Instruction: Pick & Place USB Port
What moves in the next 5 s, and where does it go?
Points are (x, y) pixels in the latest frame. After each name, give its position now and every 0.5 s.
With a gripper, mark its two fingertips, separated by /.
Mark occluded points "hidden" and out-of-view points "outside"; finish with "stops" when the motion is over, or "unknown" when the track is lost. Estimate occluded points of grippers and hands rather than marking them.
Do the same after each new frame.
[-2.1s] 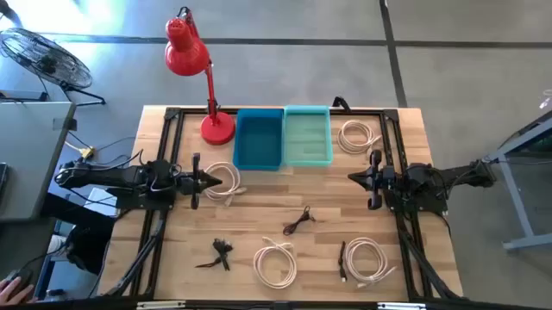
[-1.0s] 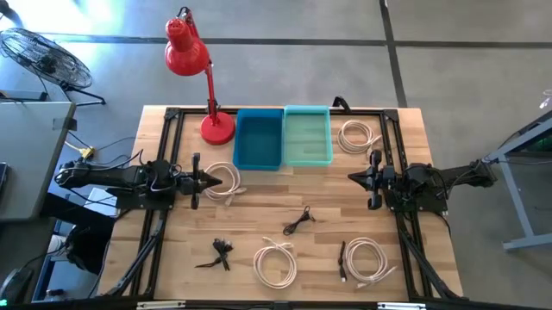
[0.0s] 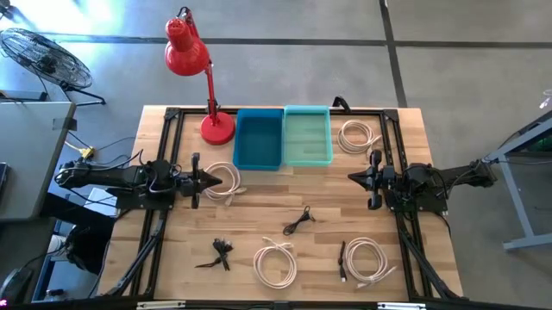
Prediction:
robot's right gripper: (347, 176)/(347, 176) (348, 176)/(348, 176) (350, 166)/(350, 166) (353, 149)/(354, 148) (355, 144)/(362, 138) (375, 162)/(383, 157) (378, 175)/(387, 170) (380, 181)/(389, 176) (376, 183)/(384, 178) (381, 187)/(389, 182) (380, 186)/(387, 181)

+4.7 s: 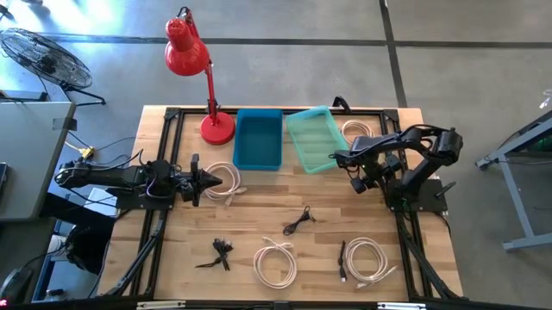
short black USB cable: (382, 186) (382, 186) (382, 186) (382, 187) (382, 189) (381, 188) (378, 189) (357, 183) hidden hidden hidden
robot's left gripper: (222, 183)/(222, 183) (222, 184)/(222, 184) (222, 184)/(222, 184) (222, 184)/(222, 184) (222, 184)/(222, 184) (222, 184)/(222, 184) (222, 184)/(222, 184) (222, 184)/(222, 184) (222, 184)/(222, 184) (221, 174)/(221, 175) (219, 167)/(220, 179)
robot's right gripper: (381, 186)/(388, 182) (380, 186)/(387, 181) (380, 186)/(387, 180) (380, 179)/(386, 172) (378, 185)/(385, 180) (376, 188)/(379, 186) (377, 187)/(377, 186) (351, 177)/(351, 177) (318, 149)/(318, 149) (282, 155)/(282, 154) (275, 175)/(274, 174)

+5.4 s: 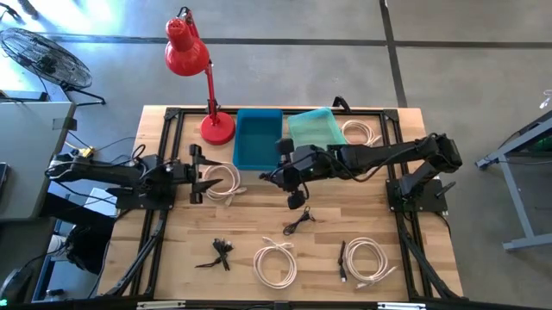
short black USB cable: (266, 177) (259, 188) (257, 187) (255, 186) (253, 182) (252, 169) (254, 147) (258, 129) stops
robot's left gripper: (224, 166)/(224, 180) (246, 174)/(244, 190) (258, 183)/(254, 198) (259, 179)/(257, 193) (259, 181)/(259, 182) (258, 174)/(258, 174) (254, 137)/(254, 138) (260, 127)/(260, 128) (252, 120)/(252, 124) (249, 120)/(249, 129) (222, 155)/(221, 165)
robot's right gripper: (264, 181)/(264, 180) (258, 191)/(258, 191) (255, 190)/(255, 189) (255, 190)/(255, 189) (256, 188)/(255, 184) (277, 163)/(280, 151) (296, 163)/(301, 151) (299, 162)/(302, 151) (304, 166)/(307, 155) (303, 169)/(306, 157) (303, 173)/(306, 161)

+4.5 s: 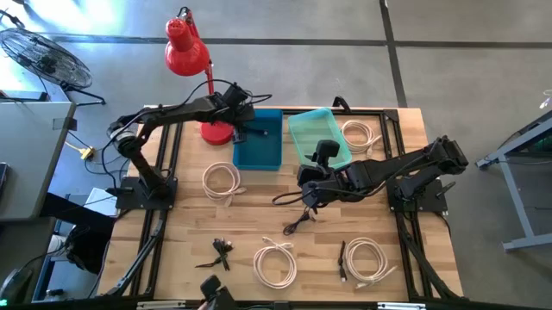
coiled white cable: (222, 182) (222, 182) (222, 182) (218, 183) (213, 185) (208, 182) (219, 179) (229, 184) (237, 188) (242, 187) (243, 187)
robot's left gripper: (249, 120)/(249, 129) (222, 155)/(221, 165) (220, 165)/(218, 175) (218, 163)/(217, 173) (213, 169)/(213, 170) (212, 161)/(212, 163) (227, 152)/(227, 154) (236, 161)/(237, 163) (243, 165)/(244, 167) stops
robot's right gripper: (303, 169)/(306, 157) (303, 173)/(306, 161) (302, 175)/(306, 163) (302, 175)/(306, 163) (303, 183)/(305, 170) (303, 183)/(305, 171) (289, 184)/(291, 171) (266, 208)/(263, 194) (250, 209)/(246, 196) (247, 215)/(242, 201) (250, 208)/(246, 195)

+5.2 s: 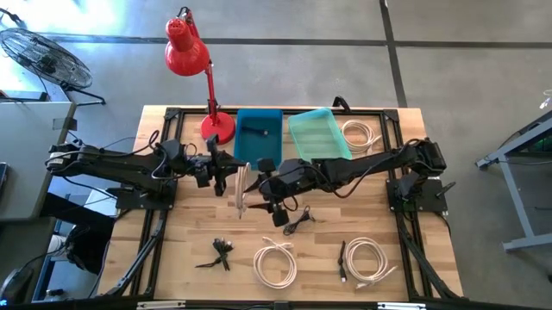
coiled white cable: (242, 188) (243, 190) (244, 185) (244, 180) (245, 179) (247, 175) (249, 167) (255, 166) (274, 150) (307, 125) (316, 127)
robot's left gripper: (247, 166)/(247, 168) (250, 167)/(250, 169) (250, 167)/(250, 169) (250, 163)/(251, 167) (251, 162)/(251, 166) (250, 161)/(251, 167) (243, 152)/(245, 162) (243, 155)/(245, 165) (241, 163)/(240, 172) (220, 163)/(218, 172) (216, 166)/(213, 176)
robot's right gripper: (248, 208)/(244, 195) (242, 214)/(237, 201) (238, 202)/(238, 200) (239, 194)/(239, 193) (241, 192)/(241, 191) (242, 192)/(242, 192) (244, 186)/(244, 185) (250, 186)/(250, 185) (287, 164)/(287, 164) (310, 135)/(310, 135) (309, 131)/(309, 131)

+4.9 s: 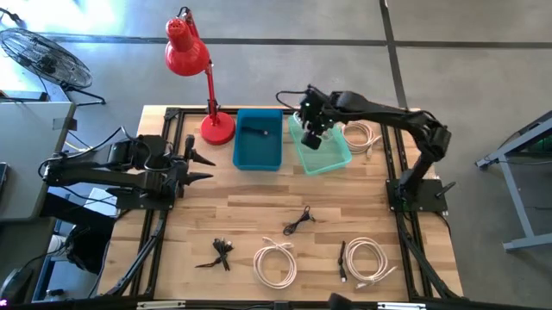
light green tray: (319, 141) (319, 141) (319, 141) (305, 142) stops
coiled white cable: (316, 126) (319, 132) (316, 133) (304, 137) stops
thin bundled black cable: (298, 221) (298, 221) (298, 221) (298, 221) (298, 221) (298, 221) (298, 221) (298, 221) (298, 221) (297, 220) (292, 209)
robot's right gripper: (310, 129)/(310, 129) (310, 141)/(310, 140) (299, 143)/(304, 135) (283, 131)/(288, 124) (291, 127)/(295, 120) (325, 154)/(329, 146) (311, 202)/(310, 192) (309, 218)/(306, 208) (306, 221)/(303, 213) (303, 222)/(301, 217) (300, 209)/(300, 208)

